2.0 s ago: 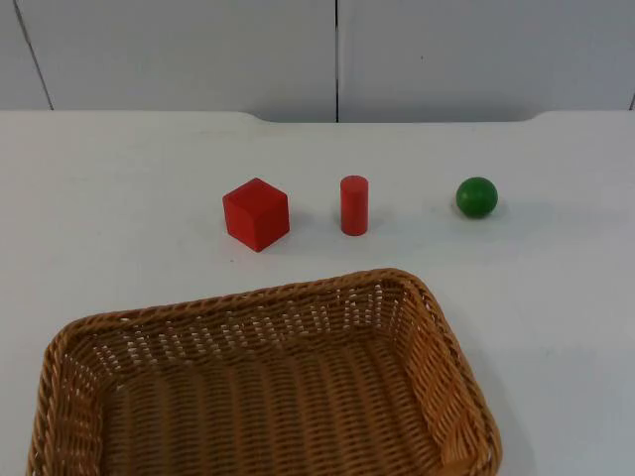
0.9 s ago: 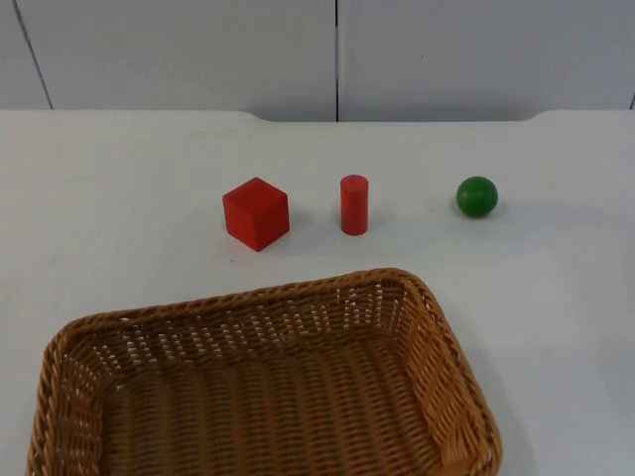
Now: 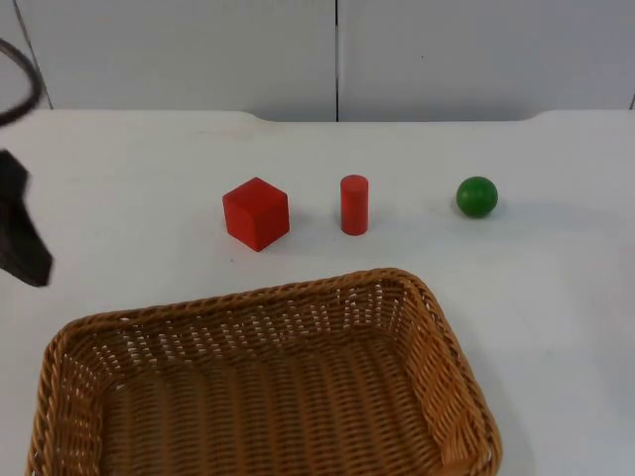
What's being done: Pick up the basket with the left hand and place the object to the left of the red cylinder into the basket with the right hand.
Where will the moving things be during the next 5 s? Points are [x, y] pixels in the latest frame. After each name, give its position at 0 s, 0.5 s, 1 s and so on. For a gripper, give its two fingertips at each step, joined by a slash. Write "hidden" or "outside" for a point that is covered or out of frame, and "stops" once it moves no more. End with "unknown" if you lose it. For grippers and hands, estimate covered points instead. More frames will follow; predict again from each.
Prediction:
brown wicker basket: [254, 409] [254, 409] [254, 409] [275, 416] [196, 439] [214, 433] [220, 433] [224, 429] [229, 425] stops
red cube: [256, 213] [256, 213] [256, 213] [256, 213] [256, 213] [256, 213] [256, 213] [256, 213] [256, 213] [256, 213] [236, 92]
robot's left gripper: outside/[22, 275] [39, 369]/[127, 358] [57, 403]/[141, 391] [89, 408]/[105, 405] [24, 399]/[40, 397] [27, 388]/[40, 385] [29, 384]/[42, 381] [34, 380]/[47, 377] [37, 378]/[50, 375] stops
robot's right gripper: outside outside outside outside outside outside outside [302, 60]/[379, 26] [220, 174]/[281, 138] [224, 233]/[271, 204] [222, 99]/[255, 81]

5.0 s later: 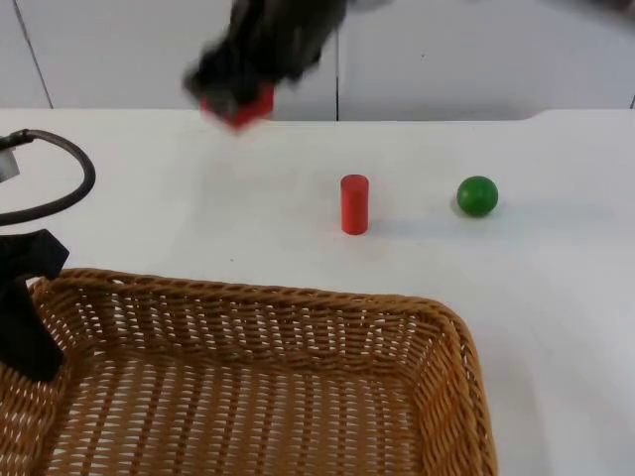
brown wicker basket: [229, 425] [229, 425] [230, 426] [232, 425] [235, 421] [237, 422] [235, 424] [252, 418] [356, 383] [460, 348] [471, 353]
red cube: [236, 92] hidden hidden [455, 100] [356, 240] [283, 378] [307, 427] [353, 435] [444, 398] [534, 362] [545, 368]
robot's left gripper: [38, 377]/[51, 374] [38, 377]/[51, 374] [38, 378]/[51, 375] [40, 377]/[52, 374] [44, 374]/[57, 370] [45, 374]/[58, 371] [46, 373]/[58, 369] [46, 372]/[58, 369] [110, 325]/[122, 321] [298, 316]/[309, 313] [312, 324]/[366, 306]
robot's right gripper: [222, 99]/[255, 81] outside outside [466, 115]/[507, 86] [315, 278]/[349, 229] [281, 415]/[311, 357] [274, 473]/[326, 374] [241, 215]/[327, 111] [304, 97]/outside stops

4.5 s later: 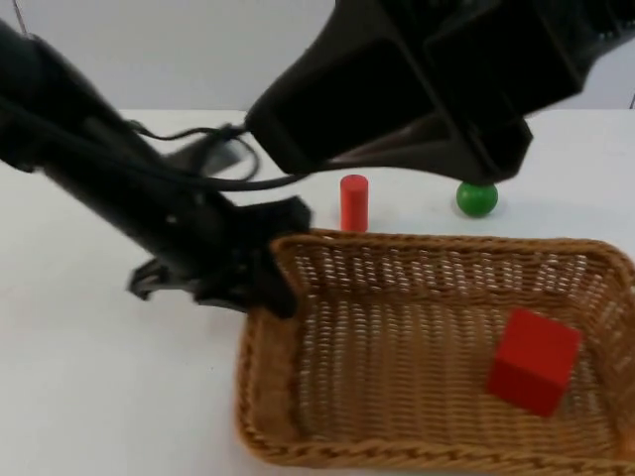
brown wicker basket: [460, 348] [471, 353] [482, 358] stops
red cube: [534, 362] [545, 368] [556, 375] stops
robot's left gripper: [298, 316]/[309, 313] [312, 324]/[366, 306] [229, 320]/[300, 300] [153, 163]/[229, 148] [63, 20]/[155, 3] outside outside outside stops
robot's right gripper: [306, 100]/outside [306, 100]/outside [308, 98]/outside [316, 80]/outside outside outside outside stops

